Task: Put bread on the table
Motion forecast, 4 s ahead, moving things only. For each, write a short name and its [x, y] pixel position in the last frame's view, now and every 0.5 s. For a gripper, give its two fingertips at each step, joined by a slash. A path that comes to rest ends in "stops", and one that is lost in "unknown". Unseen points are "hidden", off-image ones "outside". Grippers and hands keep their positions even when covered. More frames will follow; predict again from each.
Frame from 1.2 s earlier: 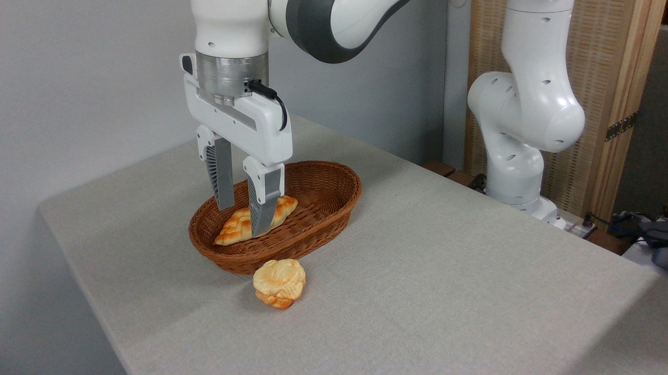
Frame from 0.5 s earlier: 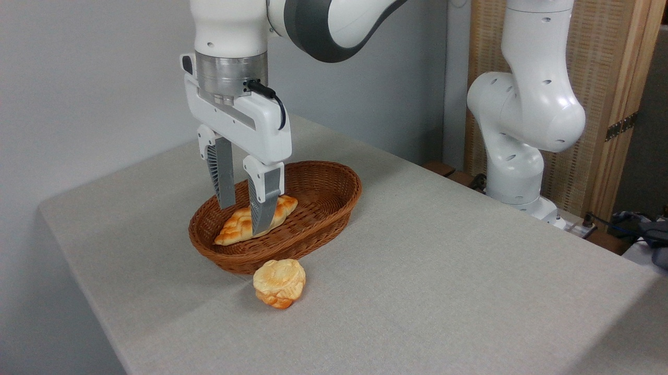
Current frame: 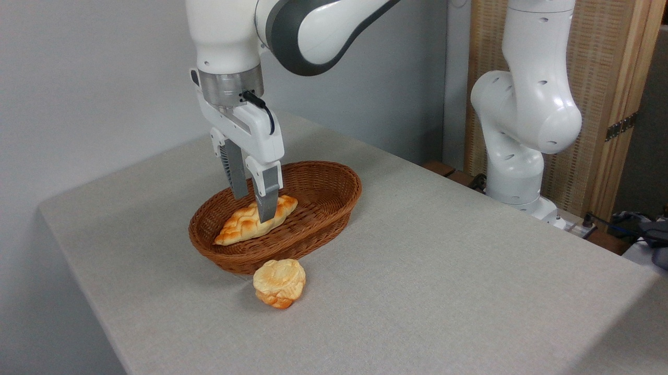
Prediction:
long golden bread: [255, 221] [255, 221] [252, 217] [250, 213] [247, 210] [243, 205] [261, 218] [304, 253] [313, 265]
robot gripper: [241, 197]/[266, 221] [253, 199]/[274, 220] [253, 206]/[272, 226] [252, 206]/[271, 226] [249, 203]/[267, 222] [243, 194]/[260, 211] [258, 204]/[278, 220] [298, 236]/[324, 252] [304, 247]/[334, 260]

